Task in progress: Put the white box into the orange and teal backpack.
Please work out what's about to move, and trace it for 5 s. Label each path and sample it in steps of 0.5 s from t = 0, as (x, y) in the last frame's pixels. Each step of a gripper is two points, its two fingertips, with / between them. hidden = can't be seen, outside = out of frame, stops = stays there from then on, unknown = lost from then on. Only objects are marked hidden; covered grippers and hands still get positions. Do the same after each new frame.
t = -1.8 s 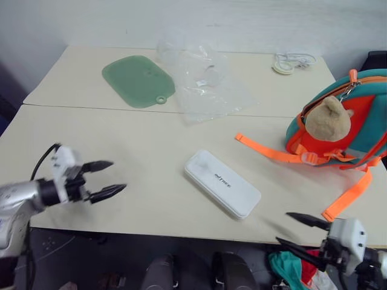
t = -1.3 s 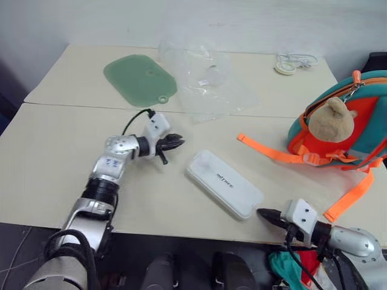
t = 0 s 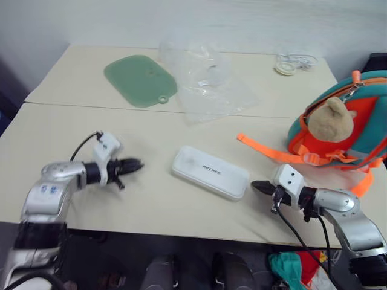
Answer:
white box: (210, 173) (215, 172) (217, 171) (216, 171) (216, 171) (211, 171) (198, 165) (175, 163) (160, 172) (141, 164) (123, 155)
orange and teal backpack: (347, 121) (347, 121) (347, 121) (347, 121) (347, 121) (347, 121) (347, 121) (347, 121) (343, 121) (321, 120) (299, 120)
left gripper: (144, 165)/(141, 161) (161, 160)/(159, 157) (177, 170)/(175, 167) (165, 169)/(163, 168) (172, 158)/(162, 167) (188, 161)/(179, 169) (186, 160)/(178, 167) (161, 166)/(154, 171) (147, 178)/(140, 183) (130, 171)/(124, 176) (113, 163)/(108, 169)
right gripper: (250, 184)/(252, 182) (251, 181)/(253, 179) (253, 175)/(255, 172) (262, 176)/(263, 174) (262, 175)/(264, 173) (250, 174)/(252, 171) (263, 178)/(266, 174) (324, 189)/(329, 187) (353, 168)/(362, 171) (298, 157)/(311, 152) (243, 145)/(261, 132)

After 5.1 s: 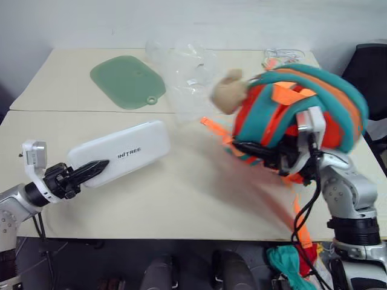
white box: (119, 153) (108, 145) (121, 139) (134, 148) (145, 152) (164, 142) hidden hidden hidden hidden hidden
orange and teal backpack: (294, 120) (256, 132) (247, 141) (248, 142) (246, 141) (245, 140) (243, 140) (244, 141) (246, 141) stops
left gripper: (109, 161)/(105, 168) (99, 155)/(95, 163) (110, 151)/(105, 159) (120, 159)/(115, 166) (130, 164)/(125, 168) (159, 150)/(154, 149) (185, 144)/(181, 137) (176, 152)/(174, 128) (178, 160)/(175, 134) (169, 156)/(167, 137) (163, 142)/(158, 127)
right gripper: (232, 143)/(251, 128) (230, 171)/(244, 151) (230, 179)/(243, 158) (225, 177)/(240, 156) (223, 175)/(238, 156) (220, 176)/(236, 156) stops

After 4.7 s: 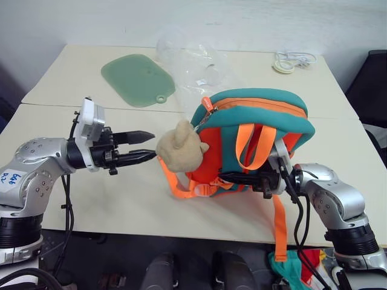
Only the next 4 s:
left gripper: (157, 153)/(155, 135) (171, 142)/(166, 128) (192, 142)/(188, 131) (197, 141)/(193, 133) (188, 146)/(183, 134) (179, 151)/(174, 135) (151, 163)/(144, 145) (129, 188)/(122, 165) (104, 214)/(96, 189)
right gripper: (218, 176)/(234, 156) (217, 175)/(234, 155) (217, 175)/(234, 155) (216, 176)/(233, 156) (216, 175)/(233, 156) (216, 175)/(233, 155) (235, 178)/(248, 156) (259, 182)/(266, 157) (288, 191)/(294, 163)

